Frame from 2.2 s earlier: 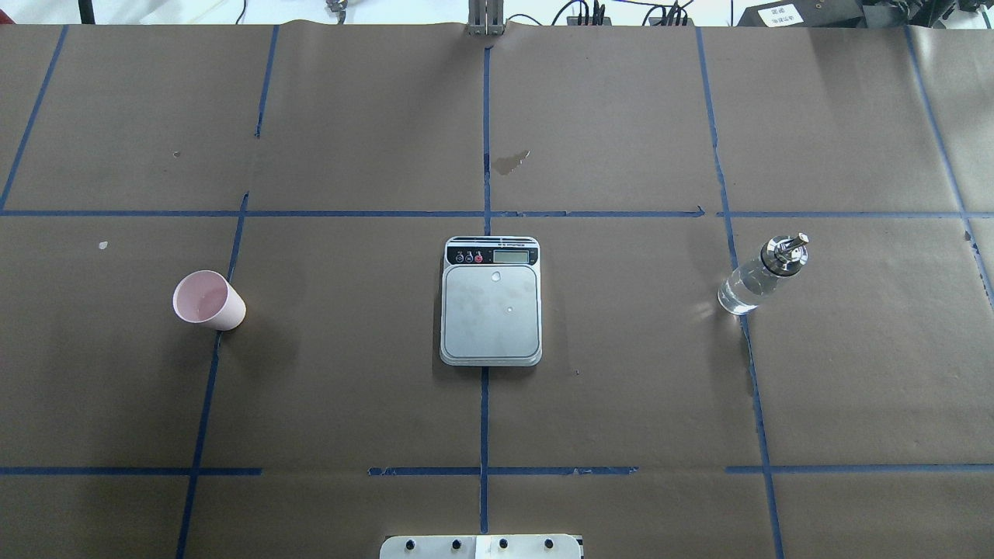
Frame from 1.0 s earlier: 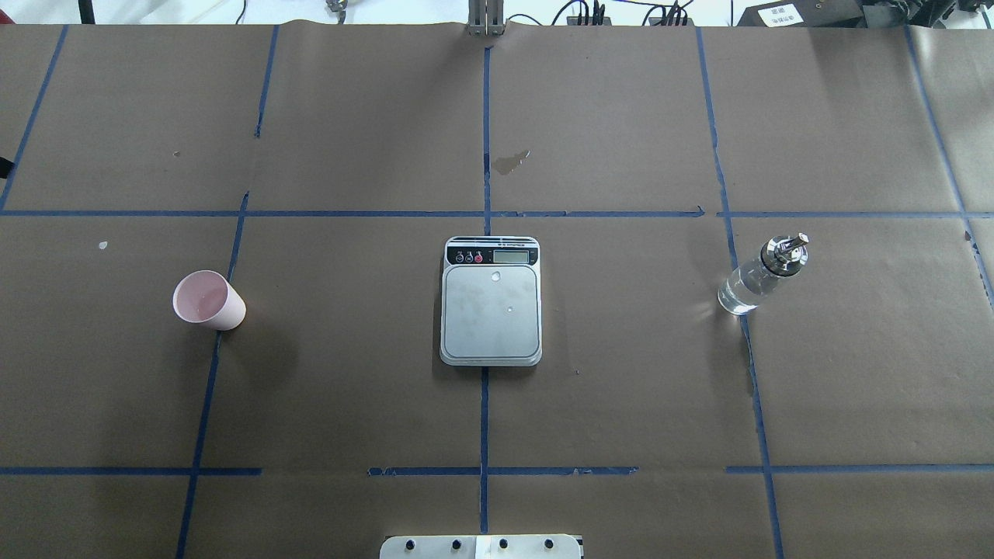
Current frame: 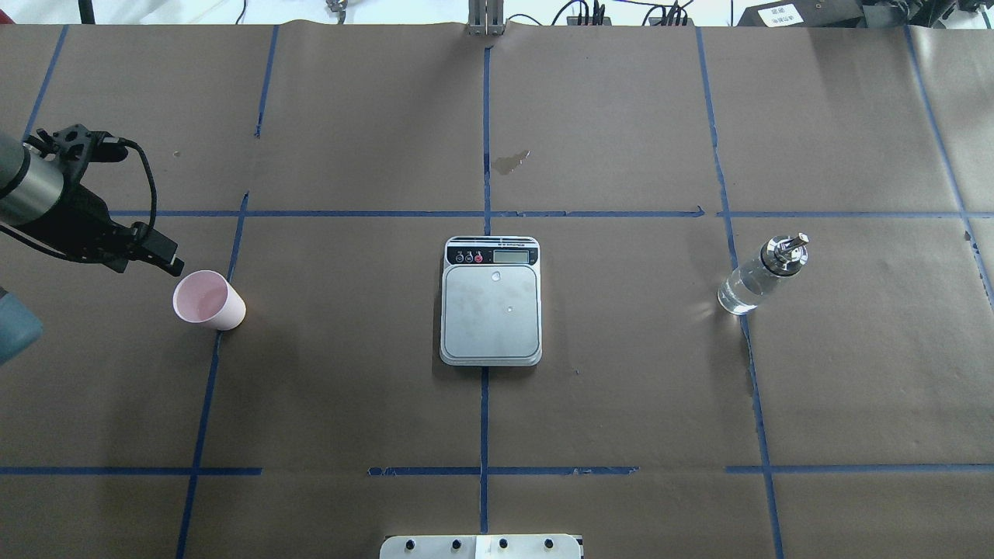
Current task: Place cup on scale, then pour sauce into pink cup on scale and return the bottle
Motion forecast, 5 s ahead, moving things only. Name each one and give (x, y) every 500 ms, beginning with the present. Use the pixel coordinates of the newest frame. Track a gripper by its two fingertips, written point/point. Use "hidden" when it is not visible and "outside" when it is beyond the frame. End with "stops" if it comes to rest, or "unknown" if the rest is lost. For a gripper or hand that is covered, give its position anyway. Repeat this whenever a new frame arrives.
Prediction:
pink cup: (210, 301) (210, 301) (211, 302) (232, 288) (345, 257) (468, 275) (482, 286) stops
robot's left gripper: (126, 265)/(178, 269) (147, 286)/(195, 291) (166, 298)/(199, 302) (195, 292)/(197, 292) (319, 249)/(321, 248) (441, 282)/(443, 282) (455, 300)/(457, 299) (461, 295)/(463, 294) (451, 295)/(480, 287) (434, 261)/(476, 247) (398, 225)/(442, 208)
robot's right gripper: outside outside outside outside outside outside (992, 206)/outside (989, 207)/outside (973, 208)/outside (935, 218)/(978, 210) (838, 237)/(891, 229)

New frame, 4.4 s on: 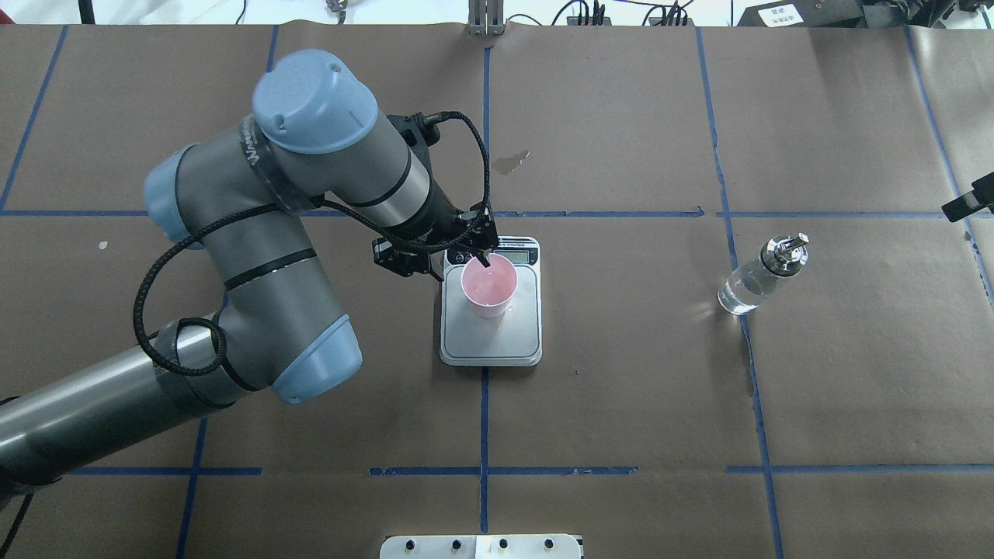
robot's left gripper: (440, 273)/(482, 260) (404, 230)/(447, 213) (387, 210)/(431, 195) (371, 183)/(415, 170) (349, 163)/(392, 152) (347, 160)/(390, 150) stops
robot's right gripper: (946, 216)/(985, 209) (864, 223)/(916, 214) (783, 270)/(840, 266) (733, 309)/(793, 305) (703, 306)/(765, 305) (717, 276)/(782, 276) (722, 282)/(782, 282) (736, 290)/(795, 288) (734, 292)/(793, 288) (736, 283)/(795, 280) (734, 274)/(792, 272)

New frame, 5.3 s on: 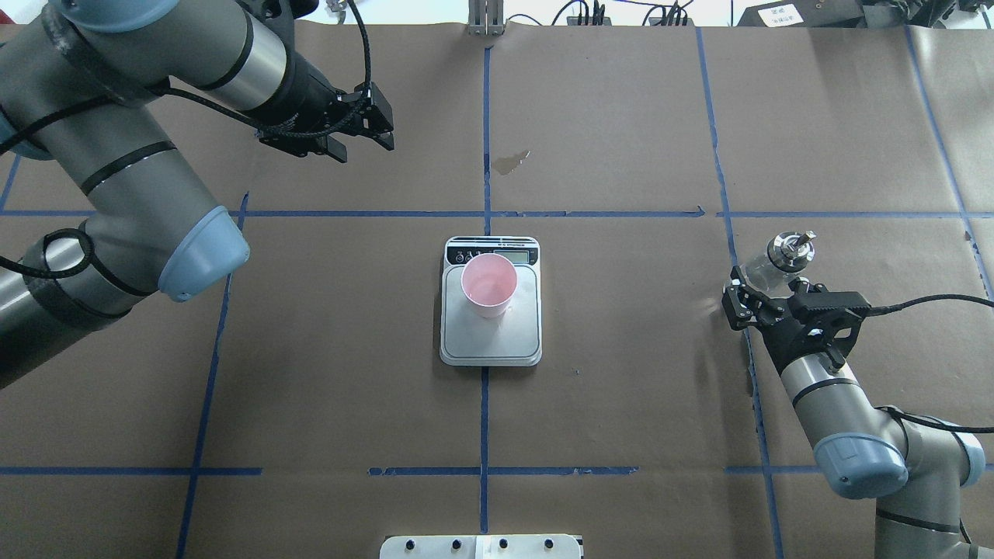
clear glass bottle with metal spout: (769, 272) (760, 258) (712, 241) (669, 231) (630, 228) (609, 231) (629, 239) (629, 242) (626, 243) (621, 240) (617, 235)
robot's left gripper: (345, 154)/(388, 143) (344, 154)/(387, 142) (339, 151)/(382, 140) (326, 149)/(369, 138) (311, 134)/(354, 121) (307, 129)/(350, 116) (305, 127)/(349, 114) (300, 130)/(345, 116) (296, 131)/(342, 117) (293, 131)/(339, 116) (289, 141)/(334, 127)
robot's right gripper: (734, 269)/(786, 267) (735, 254)/(776, 249) (679, 241)/(719, 232) (637, 230)/(680, 219) (612, 230)/(656, 216) (594, 239)/(636, 222) (630, 244)/(660, 219) (636, 247)/(654, 219) (638, 243)/(650, 216) (635, 236)/(643, 209) (629, 232)/(635, 206)

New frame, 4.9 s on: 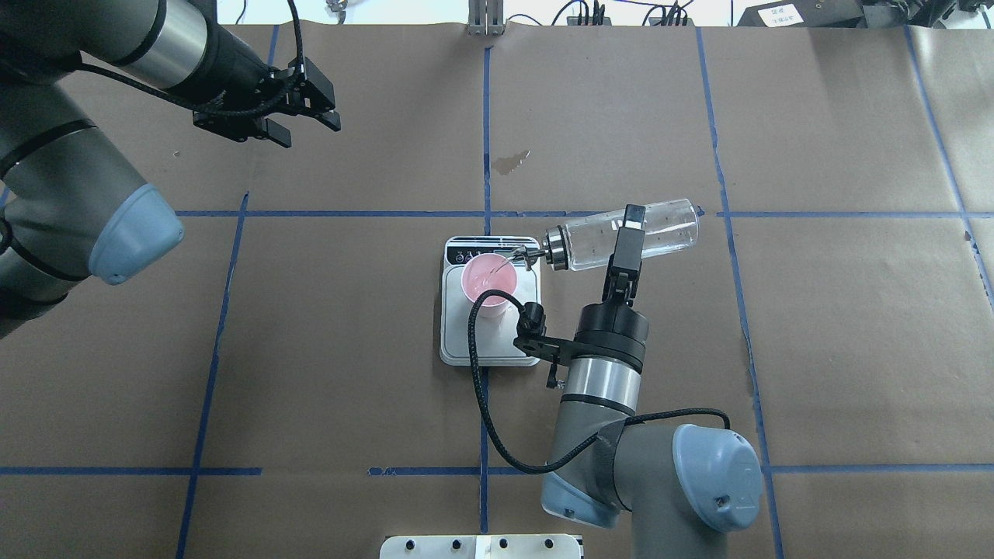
clear glass bottle with metal spout: (617, 236) (618, 233) (607, 244) (589, 264) (658, 259) (714, 257) (734, 253) (738, 257) (738, 265) stops
robot's left gripper: (290, 138)/(335, 124) (286, 143)/(332, 128) (288, 137)/(334, 122) (293, 133)/(339, 118) (297, 128)/(344, 112) (303, 122)/(350, 106) (306, 119)/(353, 103) (308, 117)/(355, 101) (308, 115)/(355, 99) (281, 108)/(327, 95) (152, 77)/(199, 80)
robot's right gripper: (630, 232)/(636, 206) (627, 227)/(635, 200) (621, 242)/(644, 218) (575, 266)/(617, 251) (617, 261)/(664, 256) (687, 252)/(732, 253) (705, 245)/(749, 248) (706, 256)/(748, 259) (708, 260)/(749, 262) (701, 261)/(760, 265) (722, 280)/(784, 283)

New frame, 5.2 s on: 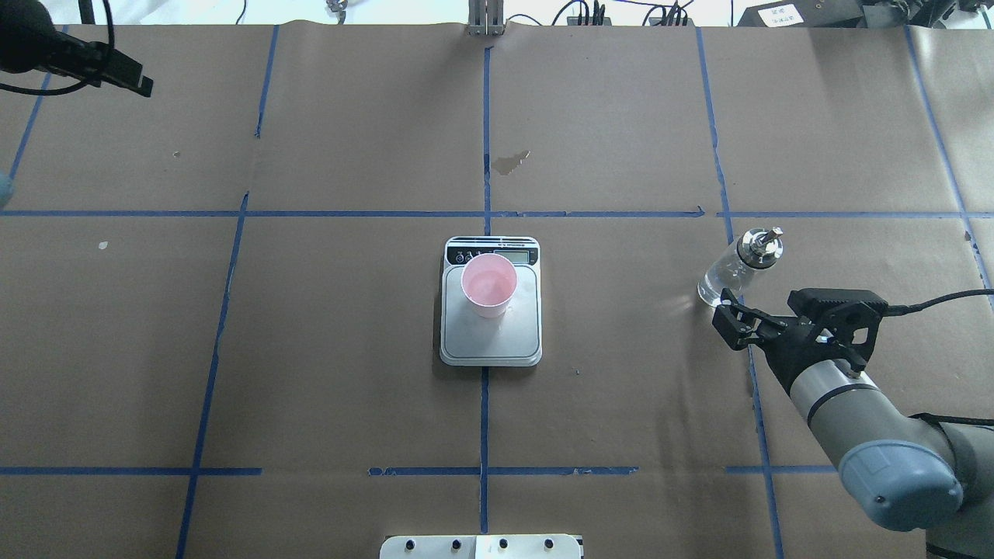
robot's left gripper: (98, 77)/(145, 87) outside/(44, 100) outside outside outside outside outside outside stops
robot's right gripper: (725, 292)/(788, 295) (756, 341)/(820, 341) (809, 348)/(873, 343) (909, 301)/(971, 290) outside outside outside outside outside outside outside

